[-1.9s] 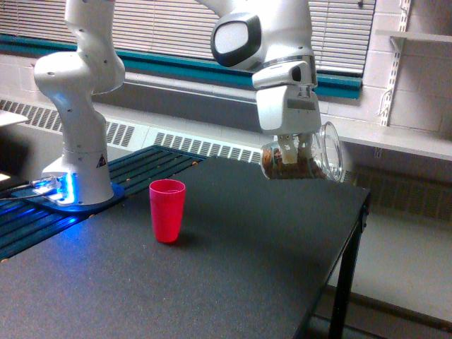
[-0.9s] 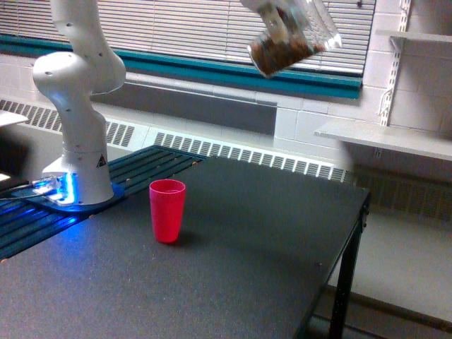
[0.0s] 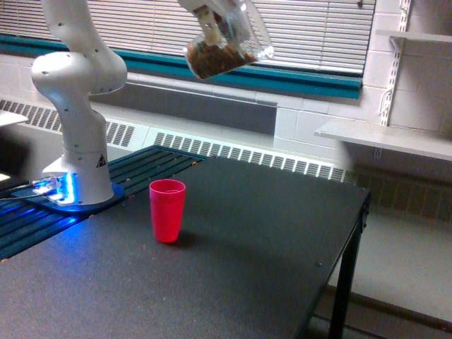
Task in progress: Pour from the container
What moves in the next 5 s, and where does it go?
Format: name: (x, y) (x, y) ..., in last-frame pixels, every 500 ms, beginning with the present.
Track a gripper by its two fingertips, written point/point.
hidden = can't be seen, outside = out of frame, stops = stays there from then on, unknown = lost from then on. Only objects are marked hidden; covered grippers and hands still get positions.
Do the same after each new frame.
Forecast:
clear glass jar: (229, 42) (199, 43) (196, 49) (178, 50) (165, 52) (158, 53) (154, 54) (150, 54) (149, 57) (147, 57) (145, 55)
brown almonds: (215, 59) (187, 59) (183, 64) (167, 62) (154, 62) (147, 62) (143, 61) (139, 60) stops
gripper: (225, 53)/(227, 55) (198, 53)/(201, 54) (194, 61)/(197, 62) (177, 59)/(179, 60) (163, 57)/(165, 58) (156, 60)/(159, 61) (153, 61)/(156, 62) (149, 61)/(151, 62) (148, 64)/(150, 66) (146, 65)/(148, 66) (144, 61)/(146, 62)

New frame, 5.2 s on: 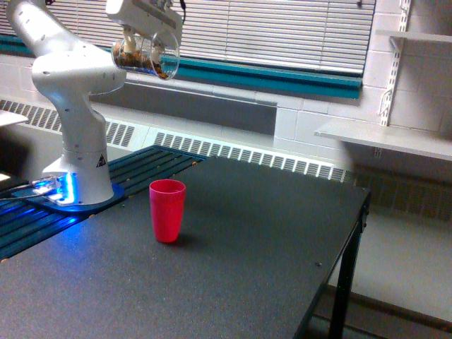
clear glass jar: (145, 54) (143, 53) (143, 53) (145, 55) (143, 52) (141, 46) (140, 45) (140, 43) (139, 40) (139, 38) (141, 42)
brown almonds: (139, 62) (138, 60) (138, 60) (142, 64) (140, 61) (137, 55) (137, 54) (137, 52) (140, 51) (143, 52) (147, 58)
gripper: (143, 60)/(146, 61) (142, 58)/(144, 59) (142, 58)/(144, 59) (144, 62)/(146, 63) (141, 57)/(144, 59) (138, 50)/(140, 51) (137, 50)/(139, 51) (138, 46)/(140, 48) stops

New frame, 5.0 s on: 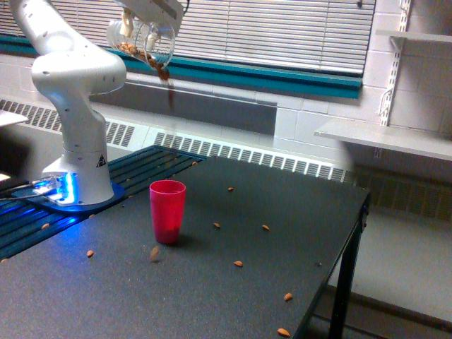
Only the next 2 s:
brown almonds: (147, 58) (165, 220) (165, 224) (166, 229) (167, 232)

